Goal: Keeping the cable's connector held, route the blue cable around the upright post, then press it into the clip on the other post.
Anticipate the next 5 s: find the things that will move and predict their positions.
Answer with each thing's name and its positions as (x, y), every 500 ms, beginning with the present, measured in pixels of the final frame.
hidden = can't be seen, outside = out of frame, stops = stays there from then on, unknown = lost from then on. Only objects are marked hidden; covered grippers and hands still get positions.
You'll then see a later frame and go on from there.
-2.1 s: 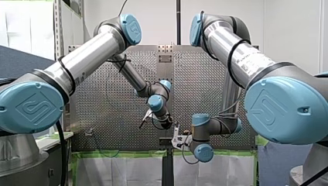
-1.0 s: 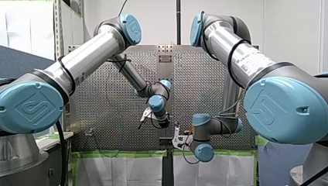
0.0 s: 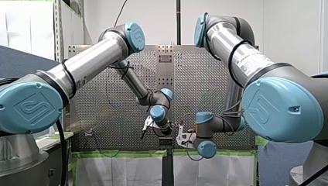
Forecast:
robot's right gripper: (192, 135) (196, 133) (199, 134) (203, 133) (206, 132) (206, 132) (206, 131) (206, 130) stops

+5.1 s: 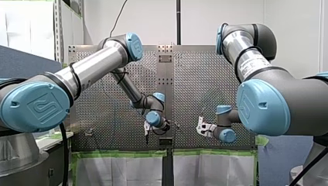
robot's left gripper: (169, 127) (169, 127) (169, 126) (168, 130) (171, 129) (175, 129) (174, 129) (176, 125) stops

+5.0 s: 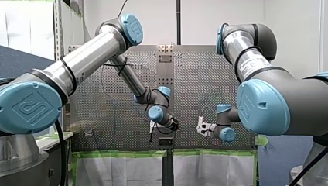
robot's left gripper: (178, 127) (176, 120) (170, 116) (166, 111) (160, 107) (162, 90) (155, 85) (151, 93) stops

